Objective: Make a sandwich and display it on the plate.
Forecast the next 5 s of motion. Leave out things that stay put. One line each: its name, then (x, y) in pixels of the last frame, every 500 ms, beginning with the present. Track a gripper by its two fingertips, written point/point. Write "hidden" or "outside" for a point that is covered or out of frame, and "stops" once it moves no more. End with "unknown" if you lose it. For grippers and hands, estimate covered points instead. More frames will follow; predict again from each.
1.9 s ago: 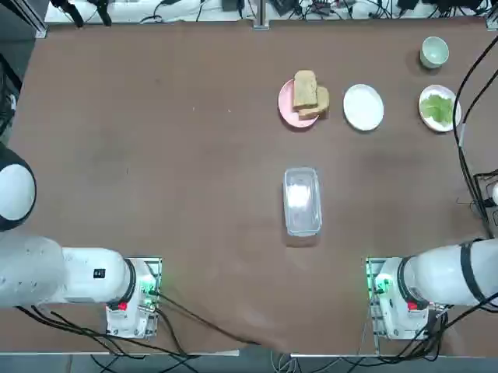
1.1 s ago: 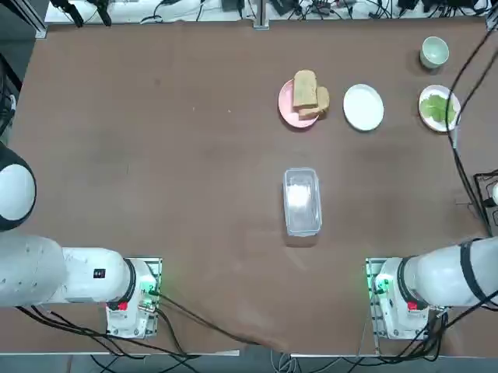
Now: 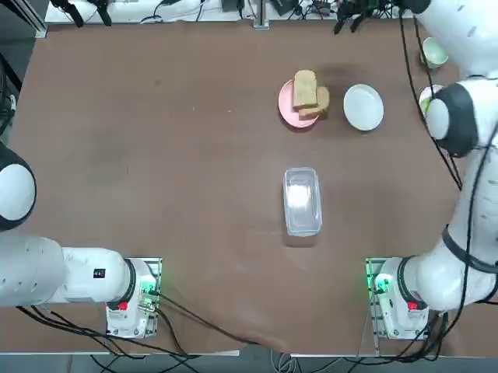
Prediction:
slice of bread: (305, 89) (305, 89) (305, 89) (305, 89) (305, 89) (305, 89) (305, 89) (305, 89) (305, 85) (304, 81) (310, 73)
right gripper: (335, 33)/(352, 31) (324, 40)/(337, 40) (316, 50)/(328, 50) (312, 58)/(323, 59) (309, 67)/(319, 68) (306, 72)/(316, 74) (303, 74)/(314, 76) (302, 76)/(312, 78) (303, 71)/(310, 73) (304, 65)/(309, 68) (310, 56)/(313, 58)

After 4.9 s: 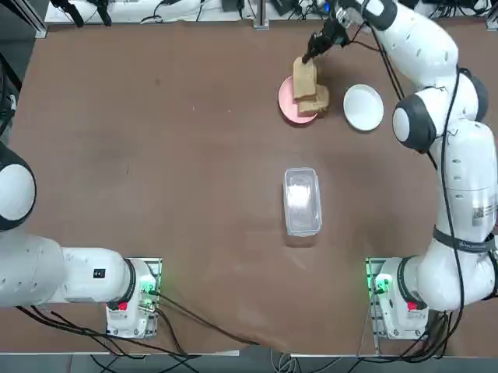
slice of bread: (304, 78) (327, 58) (351, 41) (373, 43) (378, 61) (375, 64) (373, 67) (368, 77) (365, 87) (363, 92) (363, 95)
right gripper: (304, 61)/(307, 64) (328, 38)/(331, 40) (353, 20)/(356, 22) (378, 24)/(381, 26) (385, 44)/(388, 47) (385, 51)/(388, 55) (385, 57)/(388, 63) (380, 68)/(383, 75) (376, 78)/(378, 85) (374, 84)/(377, 90) (374, 87)/(377, 93)

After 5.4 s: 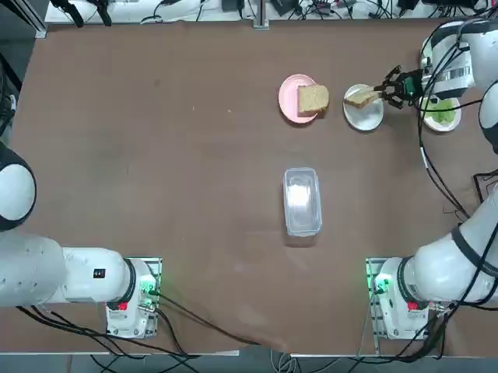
slice of bread: (363, 97) (363, 100) (363, 103) (363, 105) stops
right gripper: (374, 89)/(377, 95) (374, 92)/(377, 98) (378, 83)/(381, 98) (381, 74)/(385, 98) (399, 68)/(407, 92) (419, 57)/(431, 75) (426, 45)/(442, 55) (424, 45)/(440, 48) (423, 53)/(433, 57) (423, 60)/(427, 63) (423, 62)/(428, 64)

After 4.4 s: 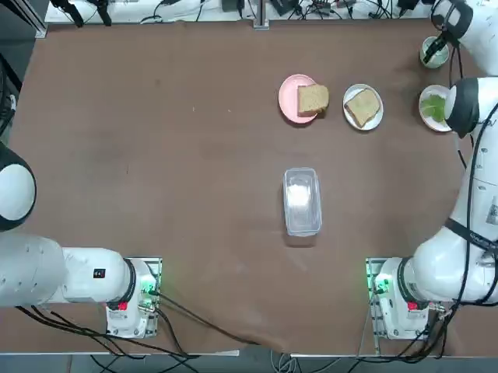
pale green bowl: (434, 52) (435, 53) (436, 54) (439, 47) (430, 34) (402, 42) (387, 54) (374, 62) (365, 68) (364, 72) (366, 78)
right gripper: (423, 60)/(427, 63) (423, 62)/(428, 64) (423, 64)/(428, 65) (425, 59)/(427, 58) (414, 45)/(417, 44) (388, 48)/(390, 46) (375, 52)/(377, 50) (364, 57)/(367, 55) (358, 62)/(362, 59) (362, 64)/(366, 62) (366, 71)/(370, 70)

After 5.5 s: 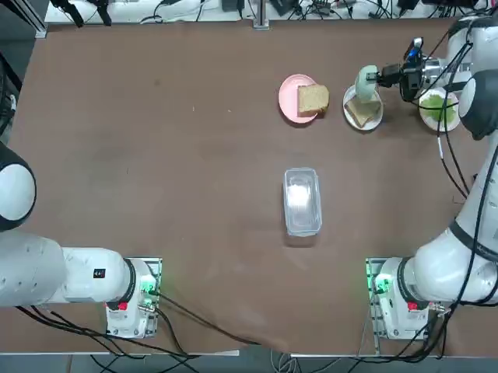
pale green bowl: (366, 83) (367, 82) (367, 83) (366, 85) (367, 83) (382, 75) (402, 65) (420, 57) (431, 52) (433, 54) (434, 57)
right gripper: (366, 76)/(370, 76) (370, 75)/(373, 76) (370, 77)/(373, 79) (370, 79)/(373, 81) (371, 77)/(374, 78) (384, 67)/(387, 68) (394, 64)/(398, 65) (407, 66)/(410, 65) (417, 66)/(420, 65) (418, 69)/(422, 68) (420, 72)/(423, 71)

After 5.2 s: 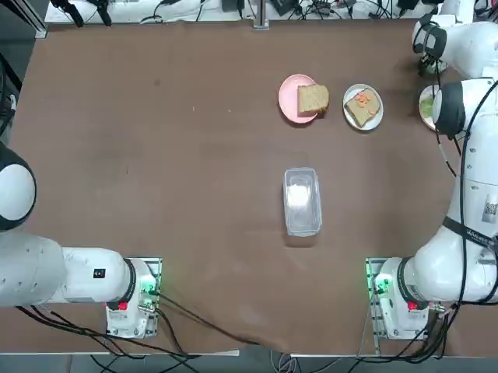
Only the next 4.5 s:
green lettuce leaf: (438, 109) (438, 109) (438, 109) (438, 109) (438, 109) (438, 109) (438, 109) (440, 106) (446, 94) (437, 68)
right gripper: (420, 74)/(424, 72) (428, 64)/(432, 65) (433, 71)/(437, 73) (435, 94)/(439, 97) (436, 106)/(441, 108) (436, 112)/(440, 114) (437, 114)/(440, 115) (441, 109)/(443, 110) (449, 95)/(451, 95) (439, 66)/(441, 67)

